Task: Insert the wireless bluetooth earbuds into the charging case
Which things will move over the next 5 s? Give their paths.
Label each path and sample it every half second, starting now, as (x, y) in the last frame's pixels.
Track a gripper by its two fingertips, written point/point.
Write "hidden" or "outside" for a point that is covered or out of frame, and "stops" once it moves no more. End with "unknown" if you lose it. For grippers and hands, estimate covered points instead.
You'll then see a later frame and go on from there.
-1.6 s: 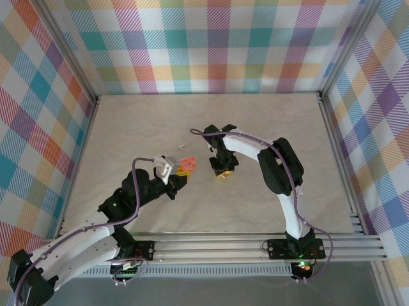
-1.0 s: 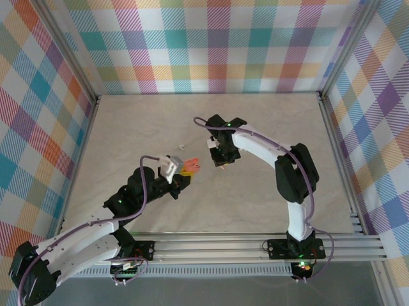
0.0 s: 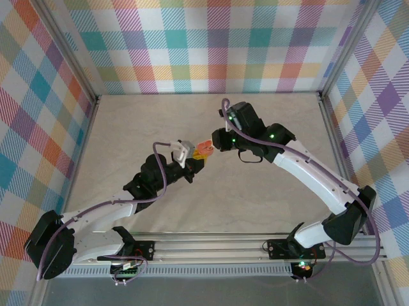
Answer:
pink charging case: (204, 148) (204, 146) (204, 143) stops
robot's left gripper: (204, 154)/(206, 156) (205, 148)/(207, 149) stops
robot's right gripper: (215, 137)/(220, 136) (206, 137)/(211, 136) (201, 135)/(206, 134) (199, 138)/(204, 137) (198, 137)/(203, 137) (200, 139)/(205, 139) (200, 139)/(206, 139) (199, 140)/(205, 140) (199, 140)/(207, 140) (198, 137)/(206, 136) (198, 137)/(206, 136)

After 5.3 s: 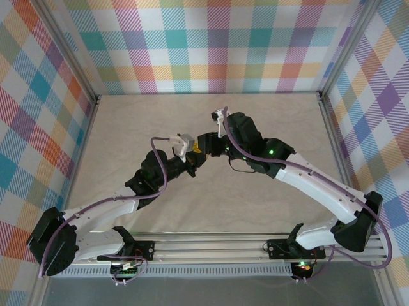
pink charging case: (206, 143) (209, 145) (214, 146) (218, 147) (221, 148) (221, 148) (220, 146) (220, 144) (218, 142) (214, 146) (189, 162)
robot's left gripper: (206, 147)/(208, 149) (208, 149)/(210, 151) (211, 151)/(212, 153) (216, 151)/(217, 154) (218, 151)/(219, 153) (218, 151)/(219, 153) (217, 147)/(218, 150) (217, 146)/(217, 147) (217, 145)/(218, 147) (204, 141)/(215, 151) (153, 147)/(177, 150)
robot's right gripper: (199, 139)/(207, 137) (206, 133)/(213, 132) (229, 132)/(237, 132) (222, 136)/(227, 138) (220, 135)/(224, 136) (221, 137)/(224, 138) (225, 142)/(230, 142) (225, 149)/(229, 145) (222, 145)/(223, 144) (219, 144)/(221, 144) (192, 163)/(194, 164)

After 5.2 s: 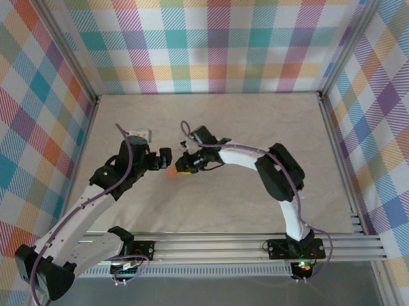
pink charging case: (174, 171) (175, 178) stops
white charging case: hidden (213, 143) hidden hidden hidden (213, 143) (213, 145) (210, 142) (210, 135) (211, 131) (210, 131)
robot's left gripper: (141, 151)/(166, 151) (131, 160)/(156, 157) (134, 158)/(159, 158) (154, 158)/(176, 158) (161, 160)/(182, 160) (164, 160)/(184, 161) (164, 157)/(184, 157) (162, 149)/(181, 150) (183, 137)/(198, 142) (196, 136)/(210, 143) (203, 130)/(214, 136)
robot's right gripper: (176, 171)/(179, 171) (176, 179)/(180, 180) (181, 175)/(191, 176) (199, 146)/(215, 145) (204, 145)/(221, 140) (206, 145)/(222, 140) (209, 146)/(219, 143) (204, 145)/(215, 145) (201, 132)/(210, 136) (204, 124)/(213, 129) (205, 128)/(213, 133)

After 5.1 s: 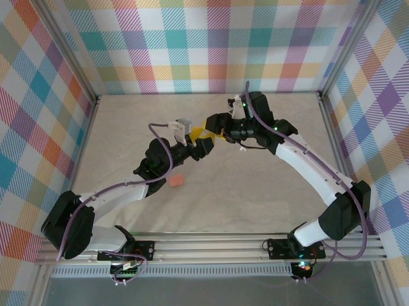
white charging case: (210, 131) (210, 130) (210, 129) (204, 122) (199, 120) (201, 117) (202, 118) (203, 117) (203, 119) (206, 128) (208, 138)
robot's left gripper: (203, 130)/(214, 135) (209, 130)/(215, 133) (211, 129)/(214, 131) (207, 126)/(209, 128) (201, 125)/(203, 125) (204, 123)/(205, 123) (205, 124)/(206, 124) (206, 123)/(207, 123) (207, 123)/(208, 123) (195, 134)/(202, 138) (188, 150)/(195, 161)
robot's right gripper: (204, 127)/(213, 132) (203, 127)/(211, 132) (203, 125)/(211, 131) (209, 122)/(219, 128) (218, 121)/(226, 125) (212, 118)/(216, 121) (210, 118)/(212, 120) (208, 118)/(209, 120) (209, 120)/(210, 121) (213, 129)/(214, 128) (217, 139)/(218, 137)

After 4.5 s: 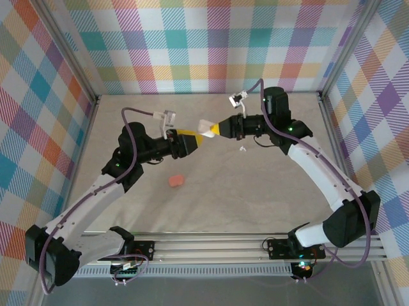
white charging case: (206, 128) (208, 138) (209, 147) (210, 150) (210, 150) (205, 150) (196, 160) (197, 165) (199, 165) (198, 163) (198, 160)
robot's left gripper: (196, 134)/(202, 138) (188, 150)/(195, 161) (201, 147)/(204, 156) (208, 148)/(210, 154) (209, 152)/(210, 155) (205, 151)/(206, 154) (195, 160)/(196, 164) (196, 165)/(197, 170) stops
robot's right gripper: (213, 128)/(214, 127) (217, 139)/(218, 137) (215, 149)/(216, 146) (216, 150)/(216, 147) (216, 151)/(216, 148) (216, 153)/(219, 140) (203, 164)/(206, 151) (201, 162)/(206, 147) (202, 167)/(205, 152) (203, 167)/(207, 152) (208, 154)/(213, 143)

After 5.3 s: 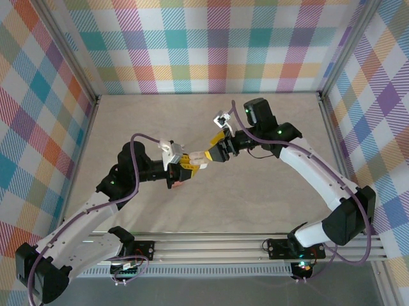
robot's right gripper: (206, 153)/(211, 143) (214, 141)/(221, 134) (226, 143)/(240, 141) (232, 144)/(247, 141) (233, 150)/(247, 149) (229, 154)/(243, 153) (234, 150)/(249, 150) (236, 144)/(248, 145) (237, 146)/(247, 146) (236, 149)/(245, 149) (237, 149)/(244, 149)

